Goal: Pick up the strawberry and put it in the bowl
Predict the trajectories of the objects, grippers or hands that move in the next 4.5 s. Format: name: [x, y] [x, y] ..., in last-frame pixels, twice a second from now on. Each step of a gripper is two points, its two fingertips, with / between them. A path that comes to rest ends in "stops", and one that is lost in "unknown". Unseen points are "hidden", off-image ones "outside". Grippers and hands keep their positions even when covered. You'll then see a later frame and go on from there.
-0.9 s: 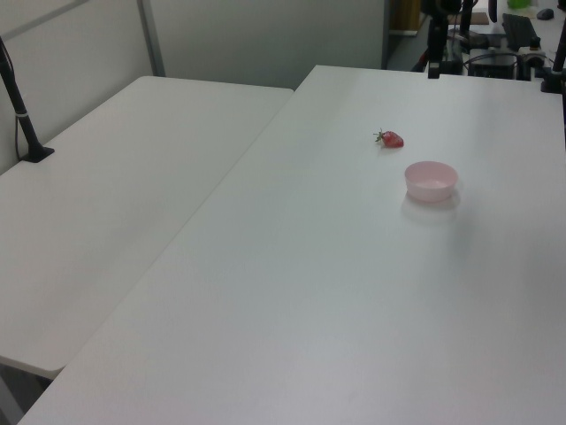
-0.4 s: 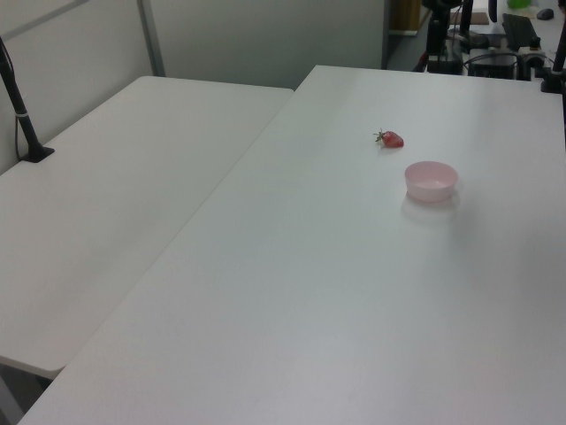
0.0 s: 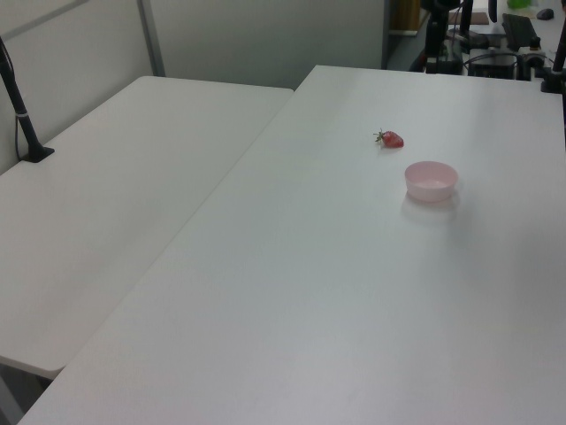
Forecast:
red strawberry: [392, 140] [392, 140] [392, 140] [392, 140] [392, 139] [393, 116] [413, 132] [421, 162] [431, 182] [431, 182]
robot gripper: [431, 72]/[431, 58] [401, 91]/[403, 75] [391, 121]/[394, 105] [388, 142]/[391, 127] [392, 146]/[394, 136] [393, 123]/[394, 115] [415, 137]/[416, 129] [424, 167]/[424, 156] [427, 166]/[425, 150] [417, 107]/[419, 89]

